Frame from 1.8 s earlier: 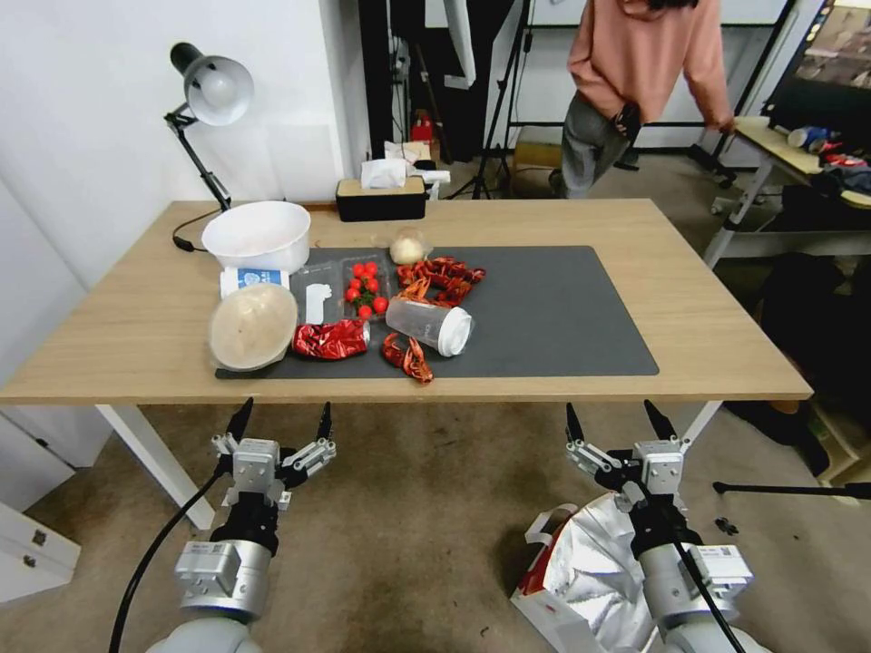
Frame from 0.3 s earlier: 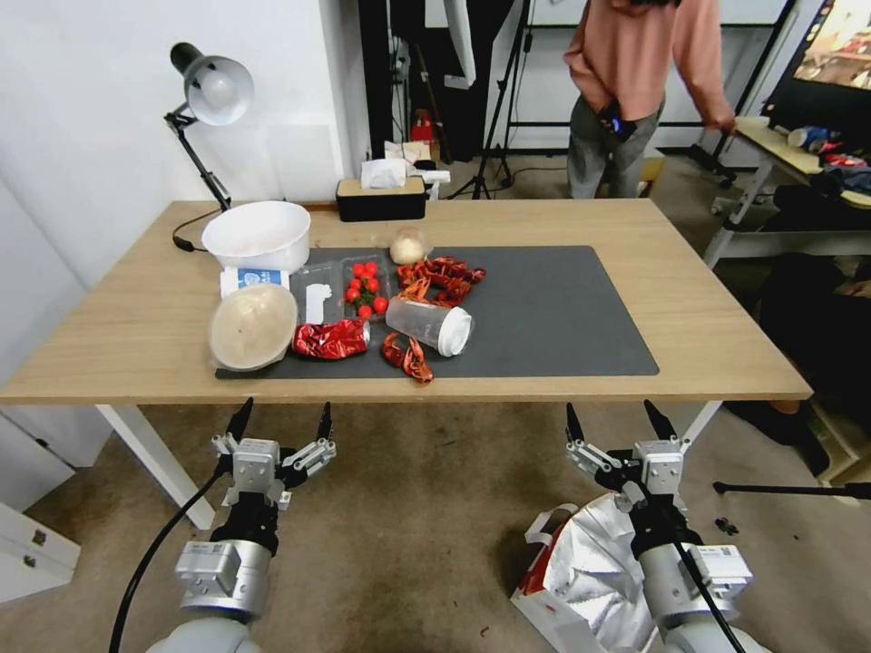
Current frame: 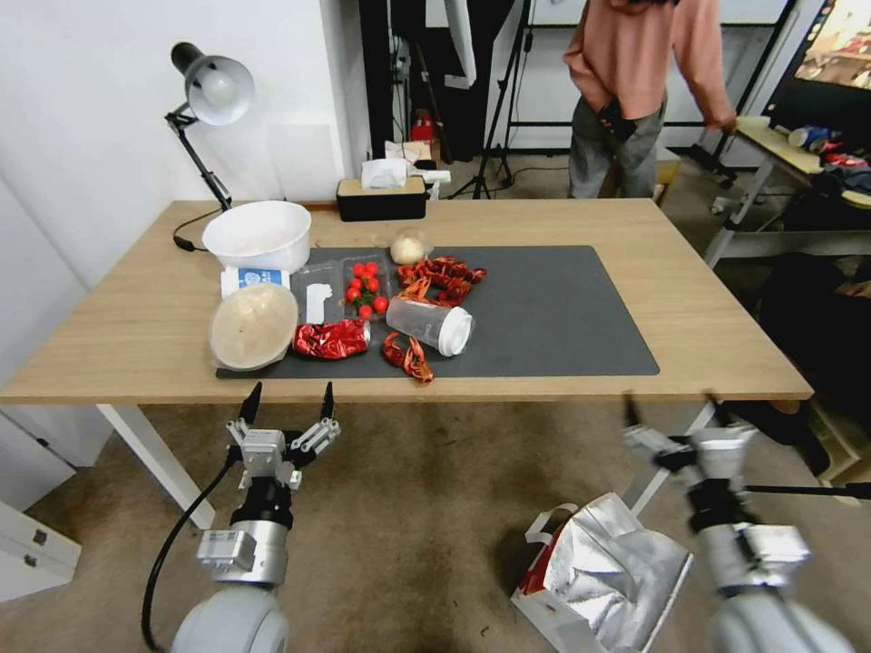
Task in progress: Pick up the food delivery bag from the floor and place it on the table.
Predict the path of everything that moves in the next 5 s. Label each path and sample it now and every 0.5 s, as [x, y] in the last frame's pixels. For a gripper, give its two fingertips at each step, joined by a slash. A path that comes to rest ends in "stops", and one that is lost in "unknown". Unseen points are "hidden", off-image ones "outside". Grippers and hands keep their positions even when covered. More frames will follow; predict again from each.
red and white food delivery bag: [602, 578] [602, 578] [604, 577] [608, 575] [612, 573] [615, 570] [618, 568] [619, 566] [622, 563] [625, 561] [628, 560]
robot's left gripper: [263, 383]/[331, 383] [258, 389]/[327, 386] [264, 398]/[332, 396] [263, 399]/[331, 397] [268, 404]/[335, 402] [271, 406]/[335, 405] [273, 406]/[335, 405] [273, 407]/[333, 406] stops
robot's right gripper: [710, 390]/[632, 392] [717, 358]/[638, 366] [685, 352]/[611, 369] [691, 359]/[616, 372] [692, 364]/[618, 374] [694, 365]/[621, 374] [696, 366]/[622, 373] [697, 366]/[623, 373] stops

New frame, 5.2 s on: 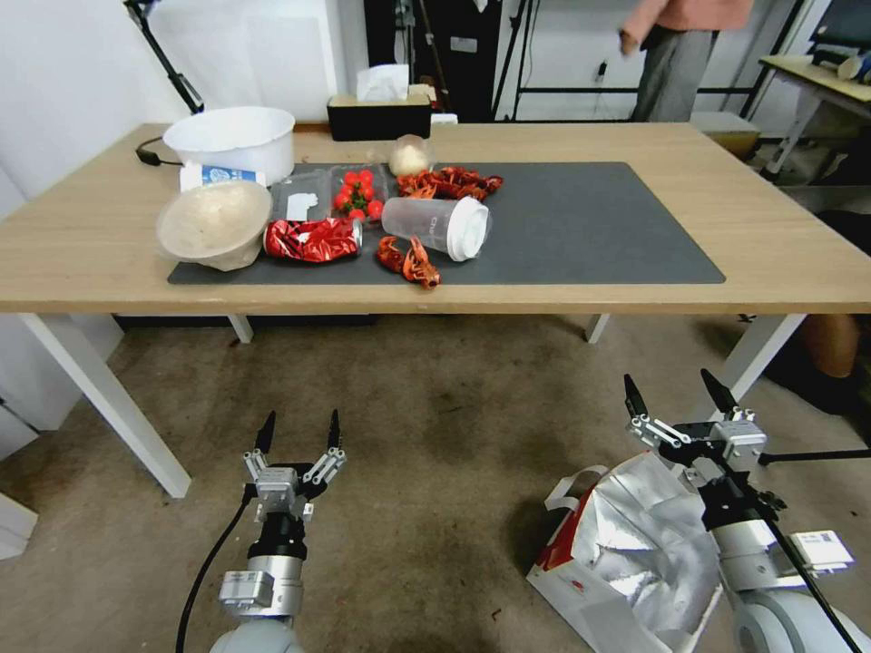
red and white food delivery bag: [630, 559] [634, 558] [638, 556] [642, 554] [647, 552] [653, 550] [661, 547] [672, 543] [679, 540] stops
robot's left gripper: [277, 414]/[337, 412] [278, 414]/[339, 413] [286, 414]/[345, 414] [289, 418]/[347, 419] [290, 420]/[348, 421] [290, 423]/[348, 423] [292, 423]/[350, 423] [298, 422]/[355, 423] [300, 424]/[357, 425] [299, 420]/[362, 423] [290, 413]/[352, 414]
robot's right gripper: [703, 372]/[629, 377] [705, 371]/[631, 376] [708, 369]/[633, 374] [709, 369]/[634, 373] [715, 370]/[639, 373] [715, 372]/[640, 375] [720, 372]/[644, 374] [720, 368]/[645, 369] [719, 370]/[644, 371] [740, 377]/[662, 372] [831, 420]/[737, 401]

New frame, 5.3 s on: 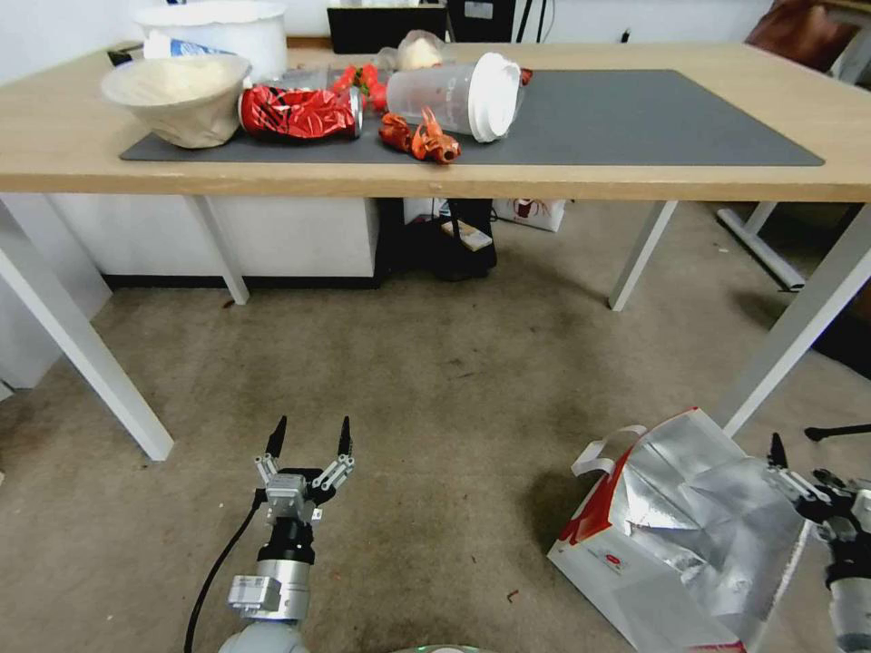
red and white food delivery bag: [679, 540] [679, 540] [679, 540] [682, 541] [684, 542] [687, 540] [690, 532] [678, 522] [646, 509] [619, 502] [609, 522]
robot's left gripper: [288, 418]/[348, 418] [289, 425]/[348, 426] [294, 427]/[352, 428] [295, 428]/[353, 430] [296, 430]/[354, 431] [293, 427]/[352, 428] [291, 427]/[352, 428] [282, 408]/[345, 412] [272, 401]/[337, 403] stops
robot's right gripper: outside/[777, 434] outside/[806, 470] outside/[789, 485] [862, 519]/[779, 489] [824, 511]/[781, 495] [801, 505]/[800, 505] [797, 500]/[797, 500] [733, 412]/[733, 412] [642, 349]/[642, 350] [613, 334]/[613, 334] [606, 366]/[606, 367]

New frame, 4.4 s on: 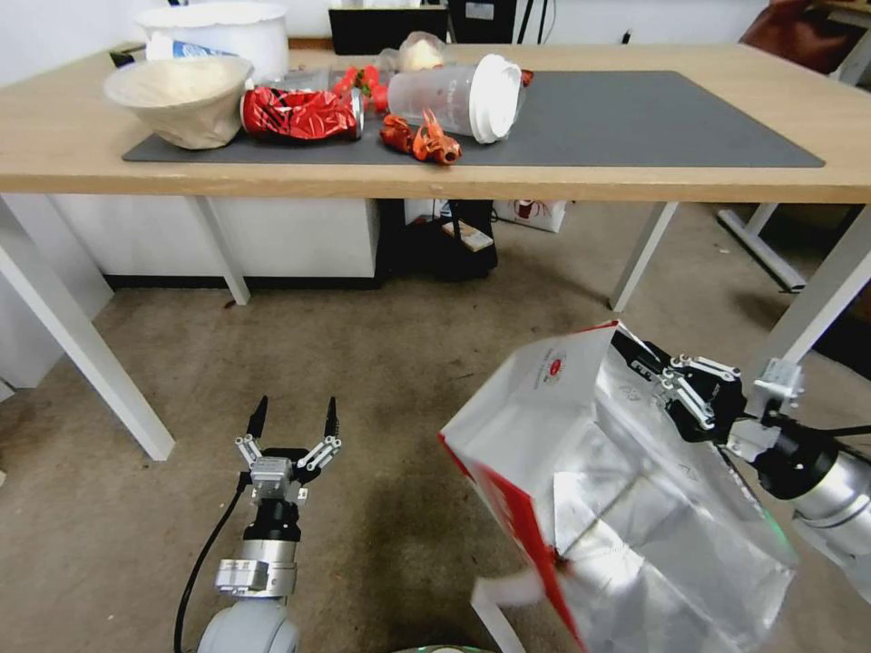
red and white food delivery bag: [621, 498] [611, 518] [612, 526] [618, 525] [613, 532] [615, 533] [617, 533] [618, 534] stops
robot's left gripper: [269, 397]/[334, 399] [268, 395]/[334, 396] [266, 401]/[334, 401] [268, 406]/[335, 405] [270, 410]/[337, 411] stops
robot's right gripper: [616, 338]/[616, 338] [604, 367]/[604, 367] [607, 373]/[607, 373] [608, 375]/[608, 376] [605, 377]/[605, 377] [605, 381]/[605, 381] [609, 385]/[609, 385] [611, 385]/[611, 385] [611, 388]/[611, 389] stops

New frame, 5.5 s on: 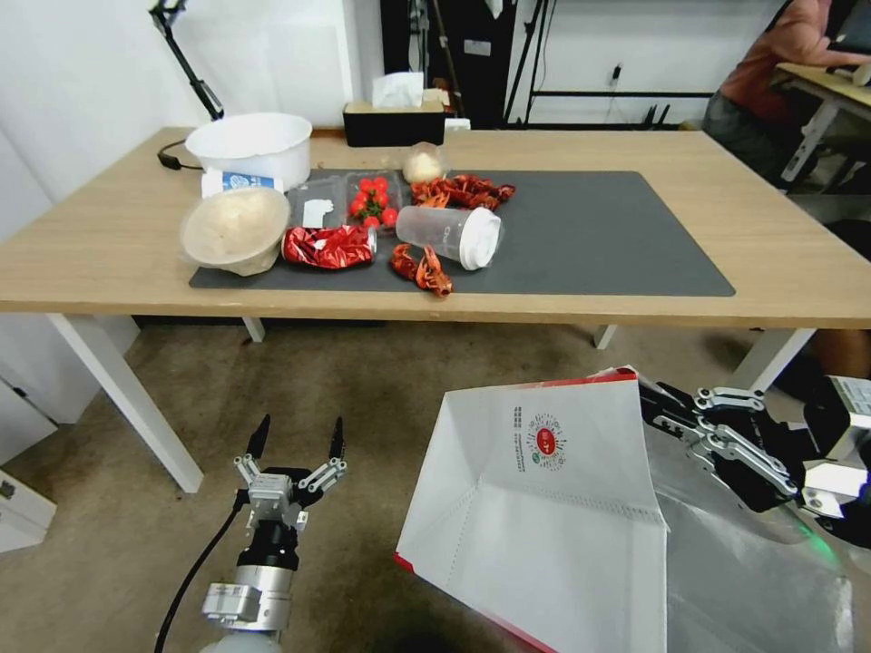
red and white food delivery bag: [622, 539] [620, 540] [619, 542] [617, 542] [615, 542] [614, 541] [613, 544] [612, 545] [612, 545] [612, 542] [608, 516]
robot's right gripper: [620, 388]/[620, 388] [620, 389]/[620, 389] [621, 391]/[621, 392] [618, 394]/[618, 395] [616, 394]/[616, 395] [615, 394]/[615, 394] [613, 396]/[613, 396] [612, 398]/[612, 398] [612, 398]/[612, 398] [612, 394]/[612, 394] [617, 365]/[617, 365]

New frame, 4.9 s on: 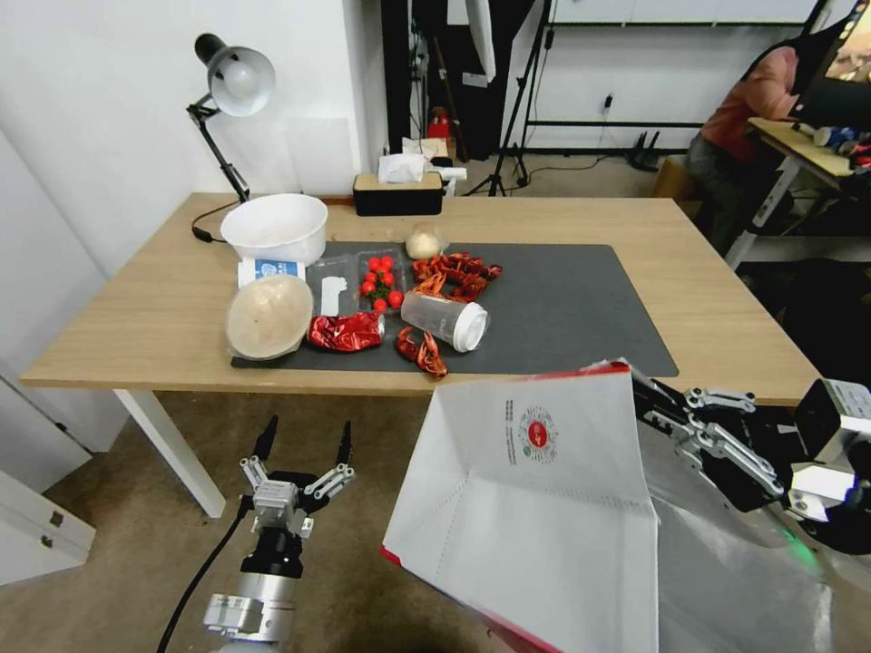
red and white food delivery bag: [608, 533] [606, 445] [645, 335] [690, 267] [690, 242] [683, 242] [676, 241] [670, 241] stops
robot's left gripper: [279, 416]/[349, 422] [288, 415]/[357, 422] [291, 418]/[360, 425] [299, 423]/[369, 432] [302, 427]/[371, 437] [301, 428]/[371, 437] [302, 427]/[371, 437] [303, 428]/[372, 438] [297, 427]/[367, 435] [292, 423]/[363, 430] [290, 423]/[360, 430]
robot's right gripper: [613, 377]/[613, 377] [659, 254]/[659, 254] [740, 127]/[740, 127] [835, 71]/[835, 71] [793, 107]/[793, 107] [775, 116]/[775, 116] [793, 134]/[780, 113] [824, 136]/[795, 92] [838, 134]/[804, 94] [859, 155]/[773, 149] [835, 252]/[733, 256]

